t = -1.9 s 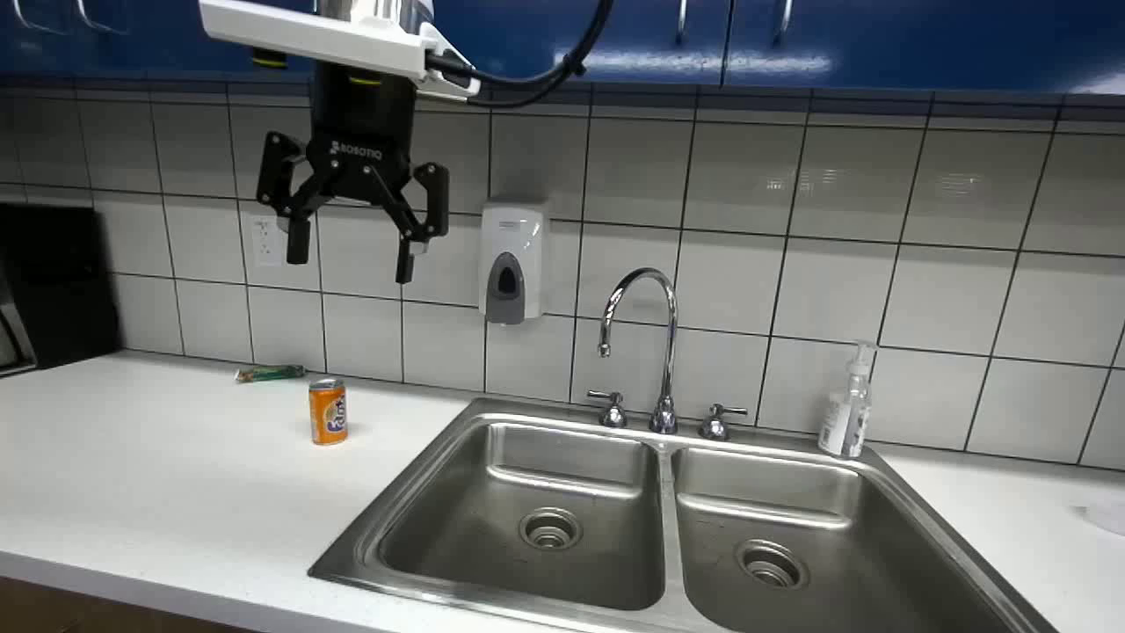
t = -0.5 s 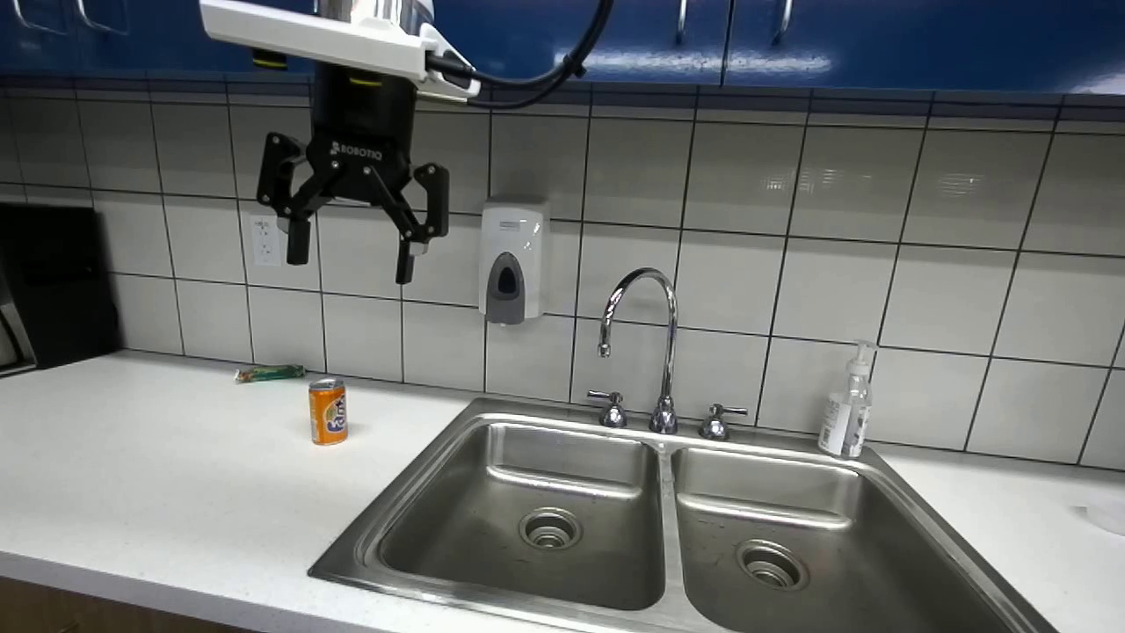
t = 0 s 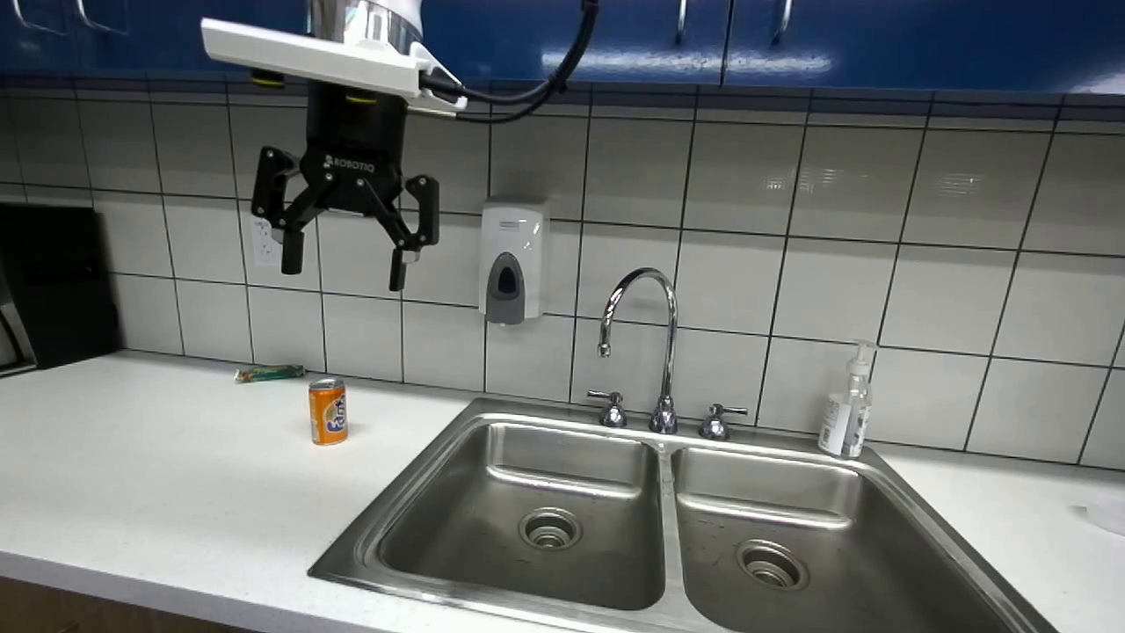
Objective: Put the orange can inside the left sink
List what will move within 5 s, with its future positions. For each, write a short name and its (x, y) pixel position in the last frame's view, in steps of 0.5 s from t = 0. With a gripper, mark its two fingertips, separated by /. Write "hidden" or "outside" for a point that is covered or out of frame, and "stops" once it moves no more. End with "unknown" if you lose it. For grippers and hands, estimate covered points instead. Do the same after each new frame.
gripper: (396, 288)/(298, 275) (372, 317)/(279, 312) (363, 339)/(277, 342) (345, 360)/(262, 367) (340, 365)/(261, 374) (309, 367)/(234, 375) (308, 371)/(239, 375) (317, 379)/(254, 381) (342, 388)/(283, 388) (343, 402)/(286, 402) (344, 411)/(288, 410)

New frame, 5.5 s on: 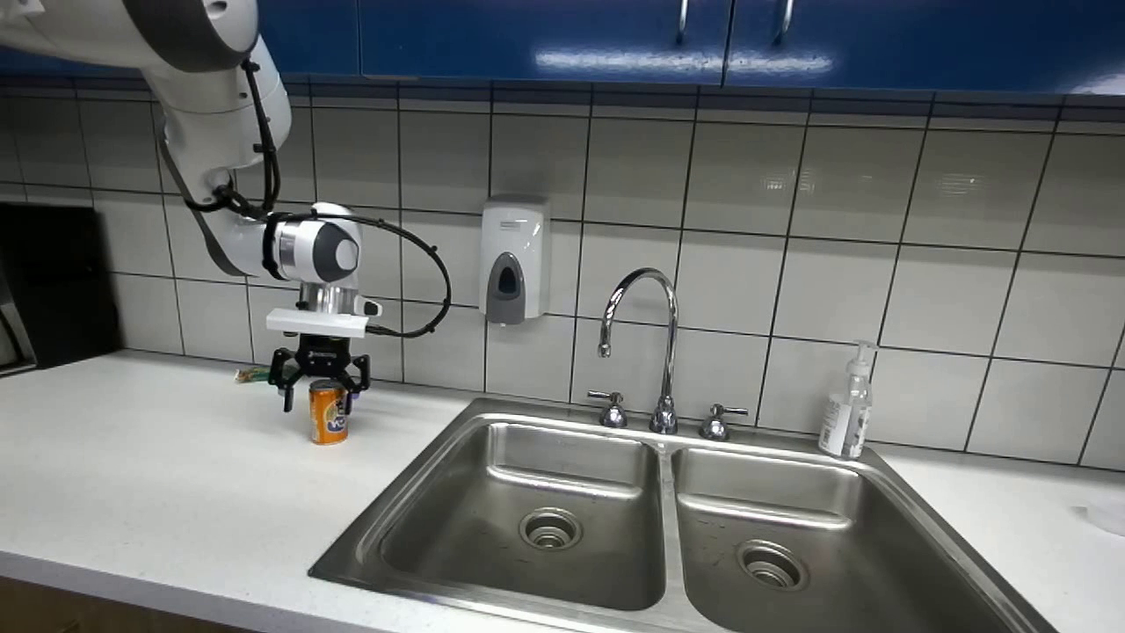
orange Fanta can: (327, 411) (327, 411) (325, 411) (321, 408) (316, 401) (326, 400) (347, 403) (397, 410) (452, 420) (472, 442) (477, 465)
gripper: (346, 414)/(290, 413) (344, 418)/(298, 417) (342, 418)/(304, 417) (338, 414)/(300, 414) (328, 408)/(288, 408) (340, 408)/(298, 406) (362, 413)/(320, 410) (413, 419)/(371, 414) (474, 430)/(431, 425) (494, 453)/(450, 447) (497, 478)/(453, 471)

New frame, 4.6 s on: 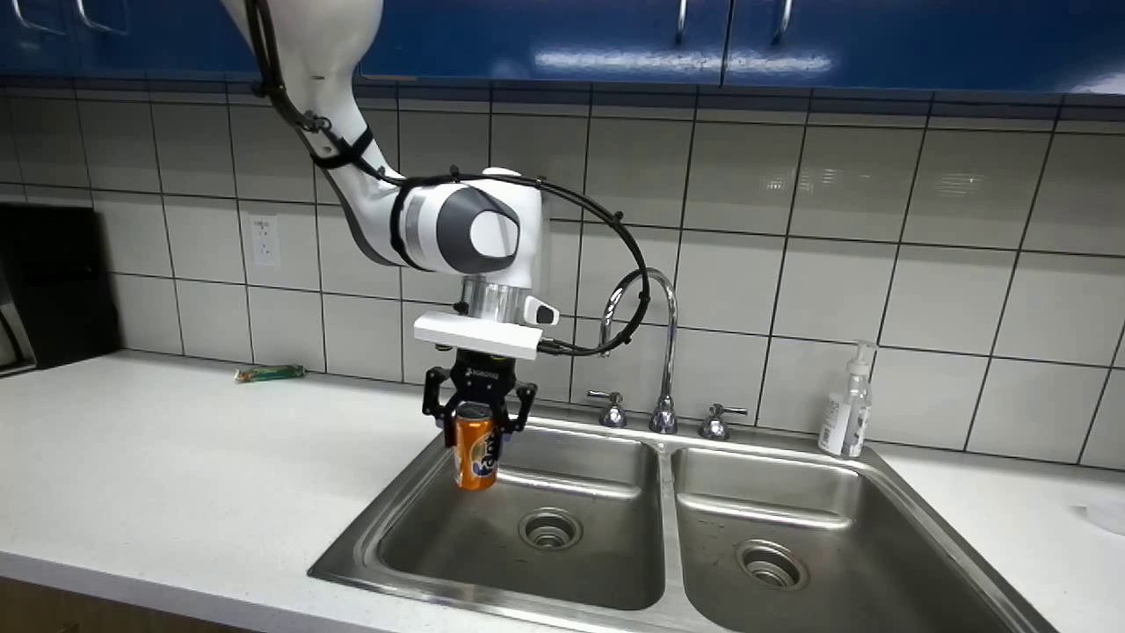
orange Fanta can: (475, 447) (478, 470) (482, 491) (486, 512) (490, 533) (487, 551) stops
gripper: (495, 458)/(451, 452) (498, 482)/(454, 475) (504, 494)/(461, 487) (502, 519)/(460, 512) (509, 543)/(467, 535) (504, 571)/(463, 562) (505, 573)/(464, 564) (506, 573)/(463, 563) (517, 574)/(458, 560) (516, 564)/(458, 551) (525, 524)/(468, 513)

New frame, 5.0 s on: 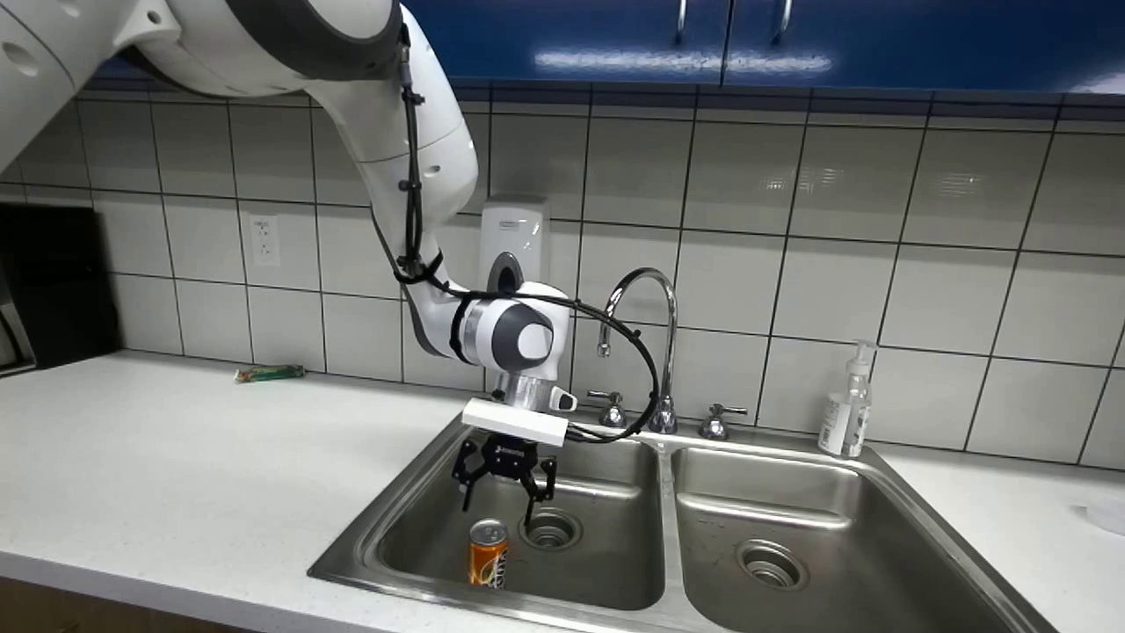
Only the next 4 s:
gripper: (525, 524)/(468, 513) (525, 489)/(467, 481) (502, 464)/(442, 460) (466, 441)/(403, 442) (427, 428)/(360, 434) (394, 428)/(324, 437) (381, 435)/(309, 445) (380, 438)/(308, 448) (369, 449)/(293, 460)

